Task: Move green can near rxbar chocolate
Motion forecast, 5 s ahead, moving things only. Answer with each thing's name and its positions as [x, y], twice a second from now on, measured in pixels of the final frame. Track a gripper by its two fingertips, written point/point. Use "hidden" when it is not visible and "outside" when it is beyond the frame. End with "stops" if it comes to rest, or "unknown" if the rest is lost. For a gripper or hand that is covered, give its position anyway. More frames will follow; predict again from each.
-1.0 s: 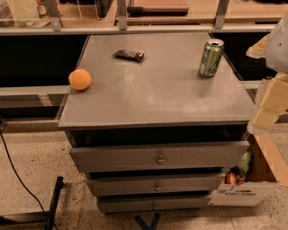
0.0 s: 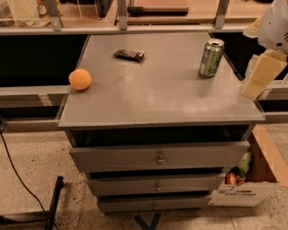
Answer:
robot gripper with yellow fingers: [243, 98]/[244, 33] [233, 77]/[245, 18] [222, 65]/[240, 13] [216, 59]/[236, 13] [216, 60]/[236, 16] [214, 61]/[237, 23] [210, 64]/[234, 28] [205, 66]/[231, 33] [201, 69]/[227, 38] [201, 66]/[220, 44] [204, 62]/[215, 49]

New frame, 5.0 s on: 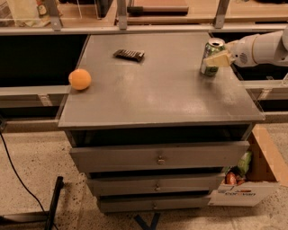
green soda can: [213, 57] [212, 57] [209, 56] [204, 54] [200, 53] [193, 45] [183, 44] [173, 47] [164, 50] [159, 50] [156, 50]
robot gripper with yellow fingers: [204, 62]/[215, 49] [204, 62]/[213, 50] [201, 61]/[210, 49] [196, 59]/[206, 47] [192, 58]/[201, 46] [185, 51]/[194, 38] [176, 49]/[185, 37] [166, 51]/[175, 39] [158, 53]/[166, 42] [152, 54]/[161, 43] [149, 54]/[158, 43]

